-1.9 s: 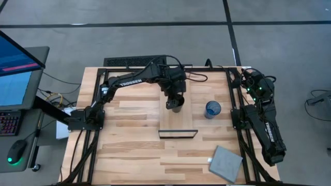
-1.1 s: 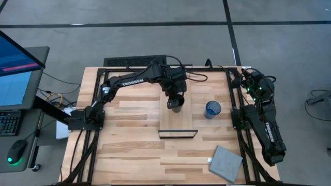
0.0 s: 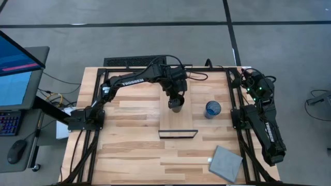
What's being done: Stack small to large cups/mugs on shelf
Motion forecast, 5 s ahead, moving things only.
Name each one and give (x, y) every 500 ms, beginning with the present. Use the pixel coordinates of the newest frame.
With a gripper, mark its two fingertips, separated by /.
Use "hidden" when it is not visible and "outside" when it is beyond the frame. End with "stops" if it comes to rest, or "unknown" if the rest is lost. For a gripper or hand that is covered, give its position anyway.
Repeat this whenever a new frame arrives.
robot's left gripper: (180, 99)/(180, 103) (180, 99)/(180, 103) (180, 102)/(180, 105) (176, 102)/(177, 105) (176, 102)/(176, 105) (177, 98)/(177, 102) (172, 77)/(172, 81) (155, 64)/(157, 68) (132, 71)/(135, 74) (131, 76)/(134, 79) (131, 76)/(134, 79)
robot's right gripper: (235, 70)/(241, 69) (235, 70)/(241, 69) (235, 70)/(241, 69) (235, 70)/(241, 69) (235, 70)/(241, 69) (235, 70)/(241, 69) (235, 70)/(241, 69) (235, 70)/(240, 69) (226, 73)/(230, 69) (220, 92)/(223, 87) (214, 101)/(217, 97)

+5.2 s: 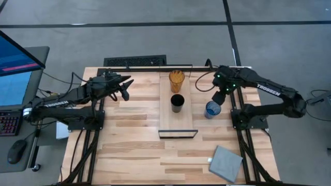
blue translucent cup: (212, 110) (212, 110) (212, 110) (212, 110) (210, 110) (206, 109) (200, 110) (191, 116) (183, 123) (180, 124) (179, 125)
robot's left gripper: (131, 76)/(134, 79) (133, 78)/(135, 81) (133, 79)/(135, 83) (133, 79)/(135, 83) (133, 80)/(135, 83) (133, 80)/(135, 83) (133, 80)/(135, 83) (133, 80)/(135, 84) (132, 82)/(134, 85) stops
robot's right gripper: (215, 98)/(219, 93) (214, 101)/(217, 96) (216, 107)/(220, 103) (215, 108)/(216, 106) (215, 106)/(215, 106) (213, 101)/(213, 101) (205, 107)/(205, 107) (194, 111)/(194, 111) (185, 118)/(185, 118) (181, 121)/(182, 121) (182, 120)/(182, 120)

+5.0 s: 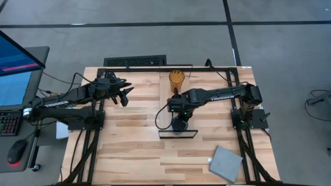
robot's left gripper: (132, 83)/(134, 87) (132, 83)/(134, 87) (132, 83)/(134, 87) (132, 83)/(134, 87) (132, 84)/(134, 88) (132, 84)/(134, 88) (134, 77)/(136, 80) (134, 75)/(136, 78) (132, 75)/(134, 78) (127, 78)/(129, 80) (124, 81)/(126, 83)
robot's right gripper: (182, 120)/(182, 120) (182, 120)/(182, 119) (182, 120)/(182, 119) (181, 121)/(183, 118) (181, 119)/(183, 116) (184, 97)/(186, 93) (197, 81)/(199, 77) (207, 81)/(209, 77) (216, 80)/(218, 77) stops

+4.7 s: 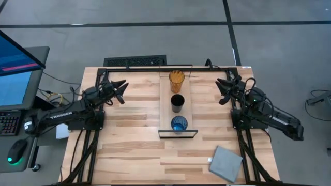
robot's left gripper: (126, 80)/(128, 82) (123, 81)/(125, 83) (121, 83)/(123, 85) (121, 83)/(123, 85) (121, 83)/(123, 85) (121, 83)/(123, 85) (118, 81)/(121, 83) (116, 85)/(119, 87) (117, 83)/(120, 86) (120, 86)/(123, 89) (124, 87)/(126, 90)

